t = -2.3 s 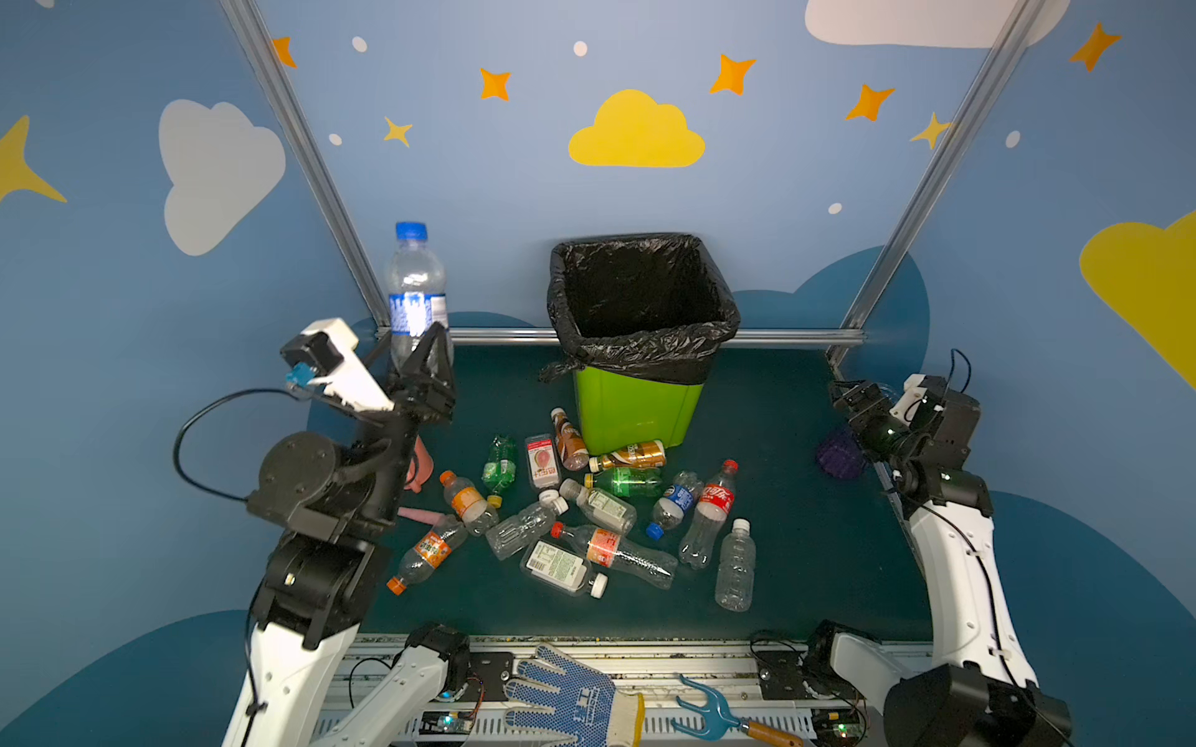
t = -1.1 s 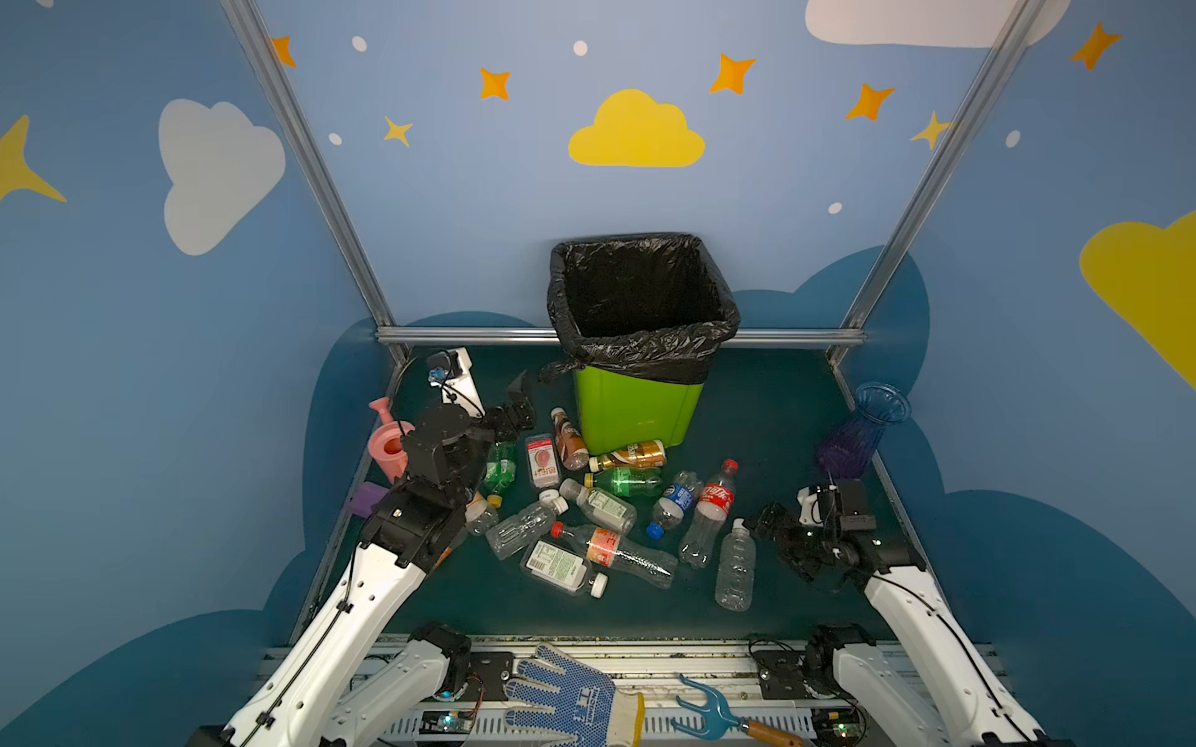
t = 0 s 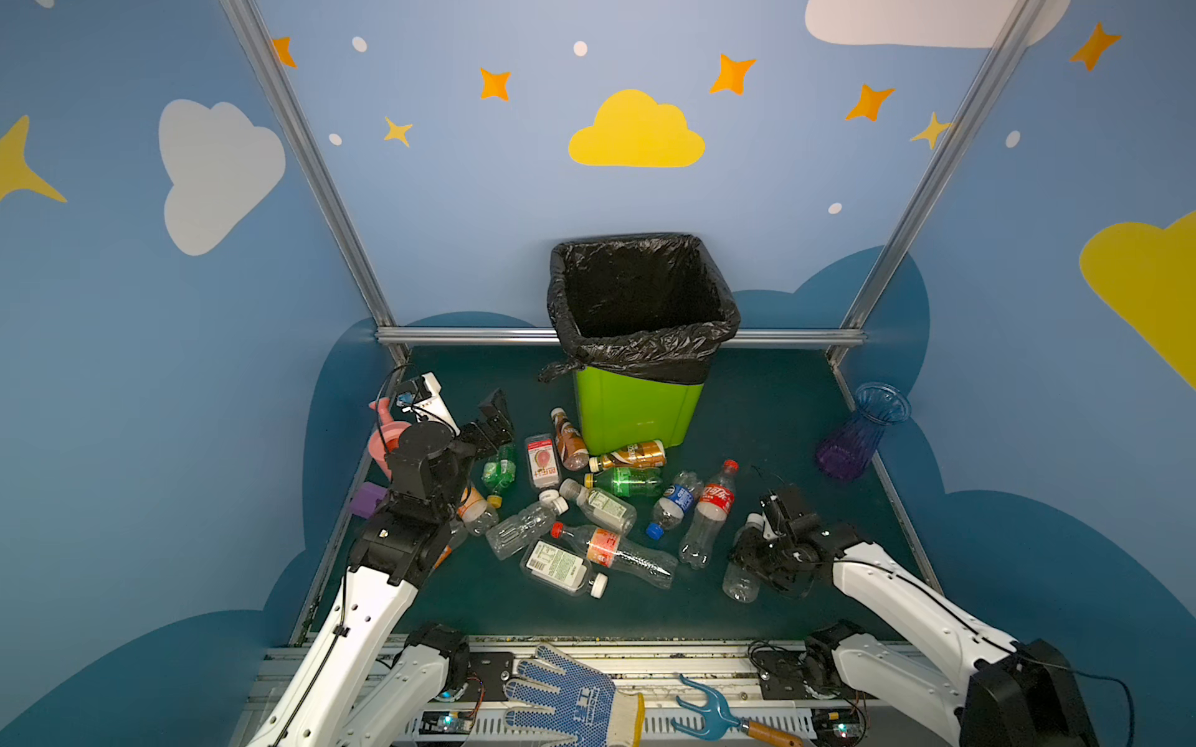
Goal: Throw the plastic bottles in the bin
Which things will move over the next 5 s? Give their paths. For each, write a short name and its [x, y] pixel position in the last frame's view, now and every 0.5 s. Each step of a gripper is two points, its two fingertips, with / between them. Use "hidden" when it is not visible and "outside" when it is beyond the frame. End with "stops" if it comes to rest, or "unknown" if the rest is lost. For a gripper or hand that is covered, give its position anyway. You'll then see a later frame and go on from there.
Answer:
clear bottle with white cap: [746, 560] [899, 342] [904, 202] hidden hidden hidden hidden hidden hidden hidden hidden
red-label cola bottle: [708, 517] [708, 517] [708, 517] [708, 517] [708, 517] [708, 517] [710, 517] [733, 491] [811, 327] [724, 217] hidden
left gripper: [480, 409]/[501, 390] [471, 422]/[490, 409] [468, 434]/[488, 423] [459, 446]/[481, 436] [452, 462]/[479, 458] [456, 469]/[486, 467] [456, 469]/[488, 467] [458, 471]/[490, 470] [462, 476]/[493, 476] stops
right gripper: [736, 545]/[762, 570] [865, 337]/[894, 366] [817, 223]/[846, 254] [713, 312]/[733, 344] [753, 406]/[773, 437] [719, 483]/[744, 518] [707, 492]/[734, 522] [725, 475]/[744, 497] [794, 328]/[816, 353] [707, 215]/[729, 241] [804, 233]/[810, 296]

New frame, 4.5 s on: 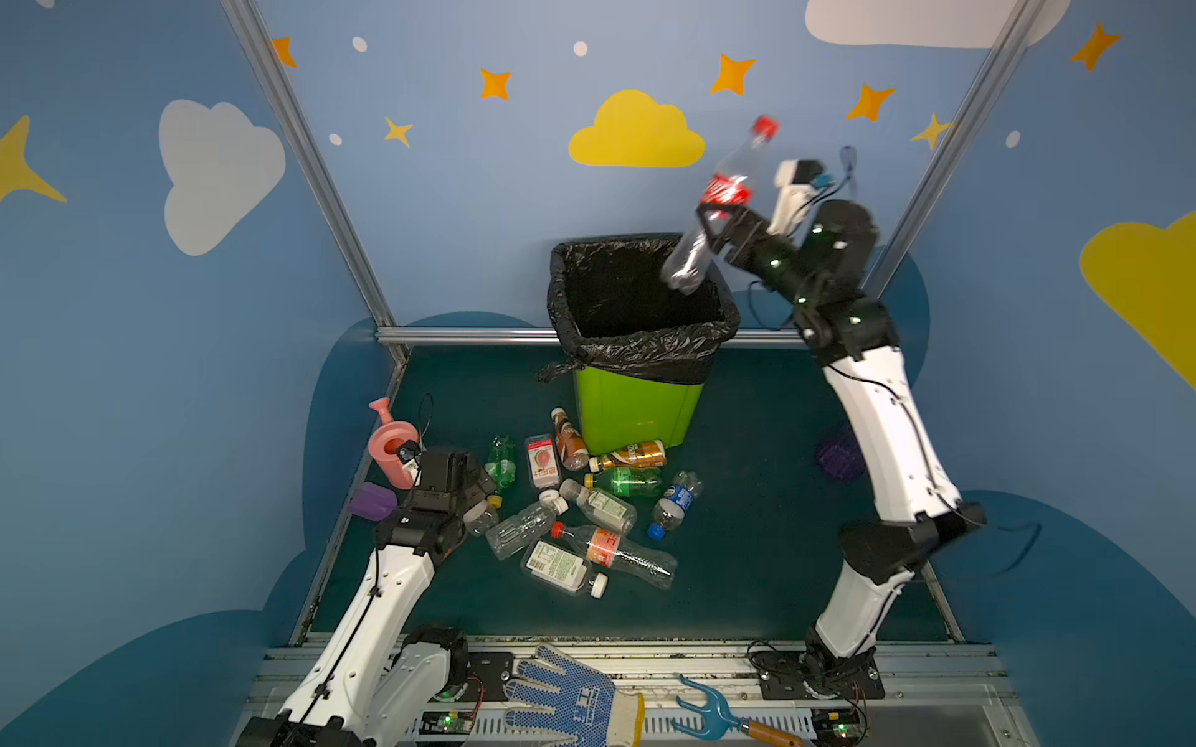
green bottle with yellow cap: [499, 469] [499, 469] [499, 469] [499, 469] [499, 469] [499, 469] [500, 466] [474, 403] [408, 259] hidden hidden
left gripper: [462, 476]/[493, 476] [463, 478]/[495, 480] [467, 473]/[500, 477] [475, 465]/[514, 471] [480, 460]/[522, 460] [481, 462]/[523, 462] [483, 459]/[522, 460] [460, 402]/[496, 397] [401, 269]/[438, 245] [463, 251]/[495, 228] [487, 338]/[514, 318]
right gripper: [701, 207]/[723, 233] [811, 235]/[817, 301] [786, 378]/[807, 419] [783, 420]/[807, 459] [784, 420]/[807, 459] [786, 421]/[808, 460] [787, 422]/[811, 462] [795, 423]/[818, 465] [810, 425]/[829, 471] [810, 429]/[830, 476] [808, 434]/[828, 482]

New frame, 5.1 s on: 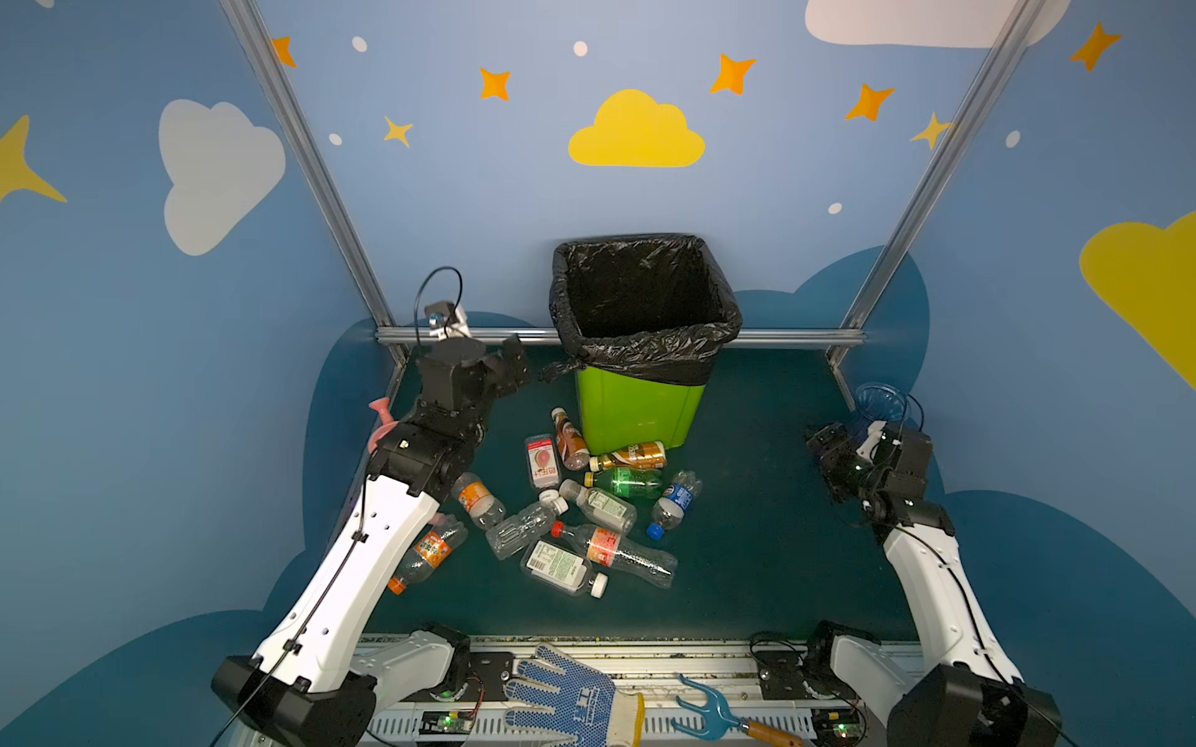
orange-label bottle with orange cap: [476, 499] [476, 499] [477, 498] [480, 495] [485, 491] [472, 435] [519, 248] hidden hidden hidden hidden
left gripper: [491, 355]/[518, 336] [460, 486]/[499, 480] [463, 502]/[503, 489] [466, 503]/[505, 489] [471, 501]/[509, 484] [460, 448]/[492, 429] [508, 267]/[543, 245] [637, 267]/[669, 248] [562, 349]/[596, 336] [486, 431]/[524, 424] [428, 489]/[467, 487]
right gripper: [807, 435]/[828, 484] [802, 435]/[824, 484] [802, 435]/[824, 484] [802, 435]/[824, 484] [802, 435]/[824, 484] [806, 436]/[828, 485] [819, 437]/[838, 487] [830, 444]/[845, 495] [822, 447]/[838, 498] [815, 450]/[831, 500] [809, 452]/[826, 502]

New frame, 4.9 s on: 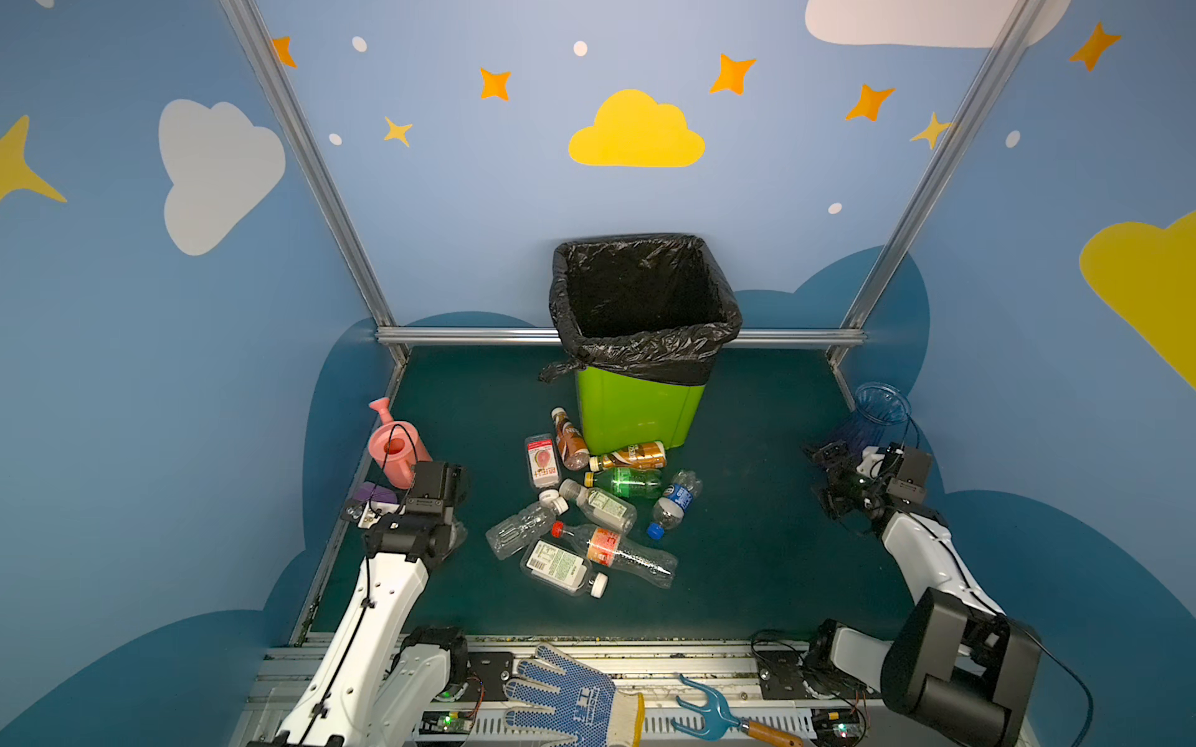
orange-label bottle with orange cap: [430, 553] [430, 553] [430, 553] [431, 555] [434, 557] [427, 515] [377, 334] [586, 313] hidden hidden hidden
left gripper: [426, 497]/[465, 495] [433, 477]/[472, 477] [438, 524]/[477, 536] [439, 530]/[478, 542] [438, 525]/[476, 536] [433, 484]/[465, 489] [382, 315]/[419, 298] [566, 260]/[600, 237] [587, 304]/[615, 280] [476, 404]/[496, 380] [450, 460]/[471, 446]
right gripper: [809, 452]/[826, 502] [807, 451]/[824, 502] [804, 447]/[822, 498] [802, 444]/[820, 494] [810, 441]/[825, 491] [813, 440]/[828, 491] [815, 439]/[829, 491] [819, 439]/[835, 491] [787, 444]/[809, 494] [731, 452]/[762, 498] [690, 470]/[720, 509]

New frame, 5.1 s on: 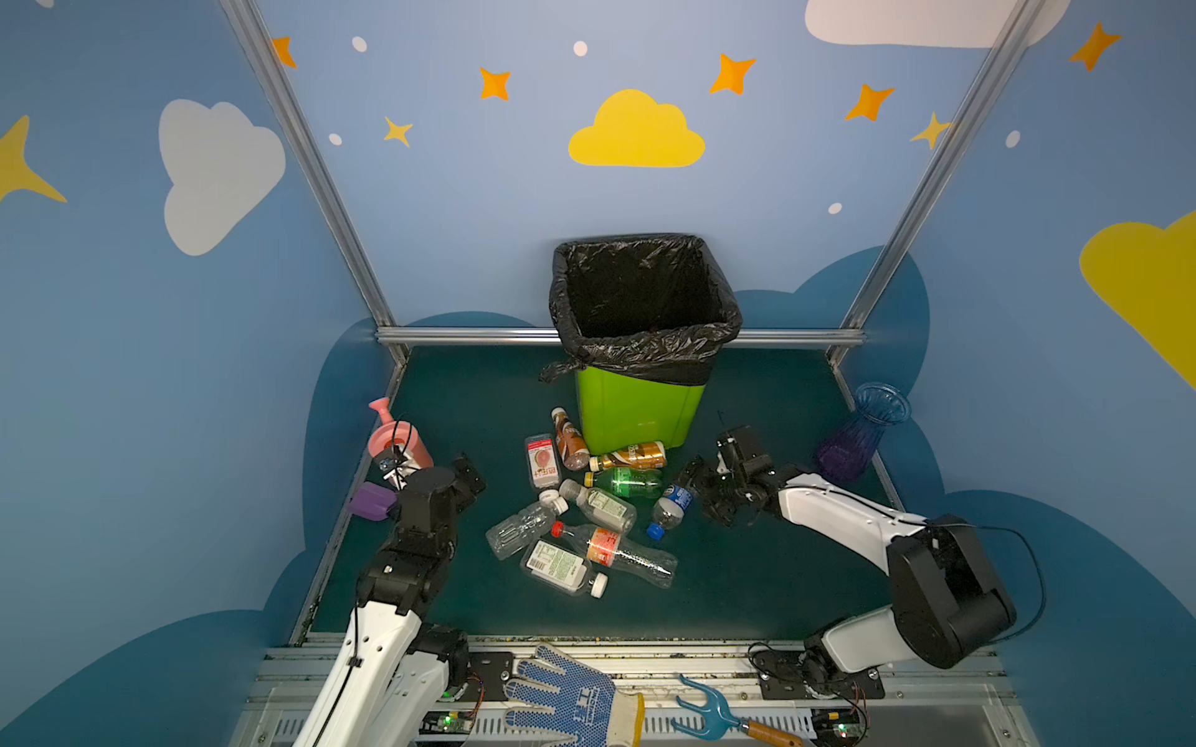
blue-label Pepsi bottle: [675, 502] [675, 503] [676, 506] [731, 449] [844, 287] [656, 276] hidden hidden hidden hidden hidden
left gripper: [448, 469]/[471, 458] [456, 477]/[481, 474] [458, 480]/[484, 478] [456, 478]/[482, 478] [455, 478]/[483, 480] [460, 480]/[486, 482] [464, 483]/[489, 483] [484, 501]/[506, 491] [529, 540]/[551, 509] [537, 572]/[561, 534] [543, 597]/[568, 553]
right gripper: [682, 474]/[712, 512] [677, 479]/[704, 513] [678, 482]/[701, 510] [730, 430]/[748, 458] [849, 264]/[857, 304] [710, 245]/[731, 286] [799, 273]/[811, 324] [760, 390]/[784, 422] [743, 433]/[775, 469] [749, 431]/[781, 469] [754, 430]/[785, 470]

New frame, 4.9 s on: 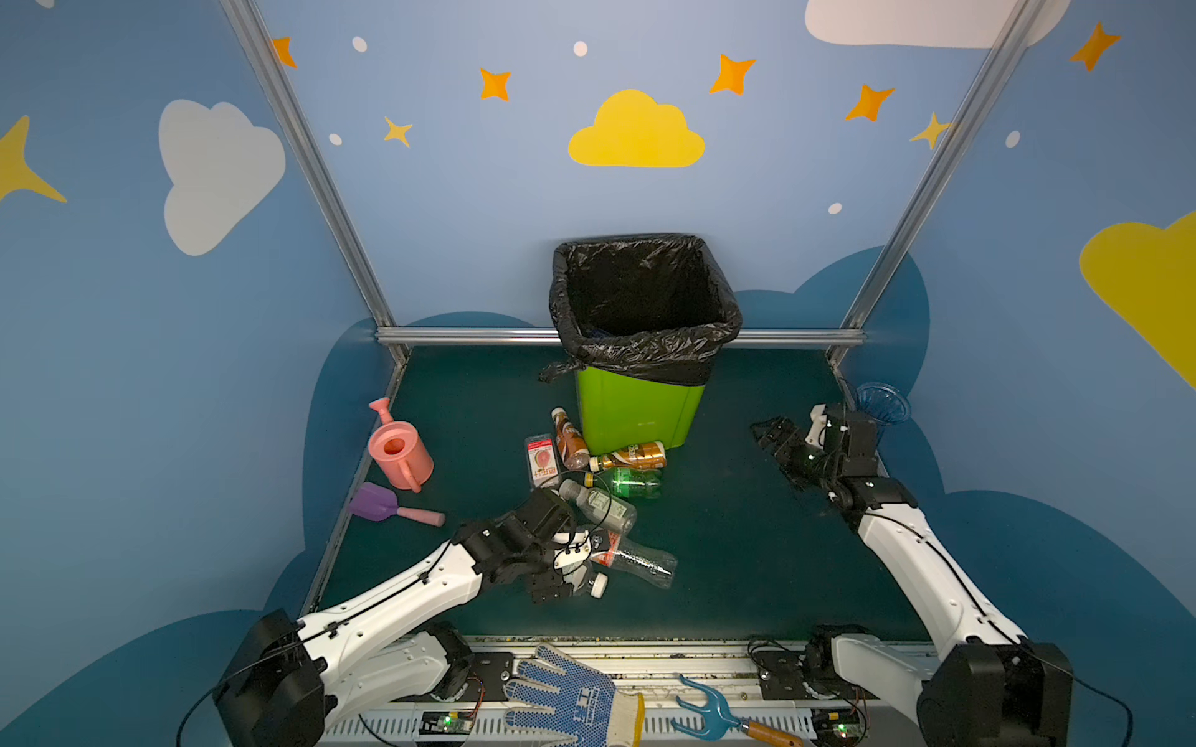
square white-label bottle: [562, 570] [562, 568] [562, 568] [562, 568] [562, 573] [563, 575] [564, 574] [566, 560] [560, 474] [540, 283] [587, 183]
left gripper: [544, 596]/[568, 553] [542, 599]/[566, 555] [548, 598]/[568, 553] [551, 596]/[566, 551] [555, 592]/[562, 551] [559, 593]/[563, 553] [562, 592]/[564, 554] [562, 581]/[566, 544] [548, 498]/[566, 464] [520, 304]/[569, 287] [569, 206]/[621, 192]
right gripper: [753, 430]/[785, 469] [757, 431]/[787, 472] [759, 433]/[789, 474] [759, 435]/[790, 478] [761, 437]/[792, 480] [761, 438]/[792, 481] [762, 439]/[792, 482] [764, 438]/[795, 482] [768, 436]/[798, 481] [776, 434]/[804, 480] [790, 434]/[818, 481]

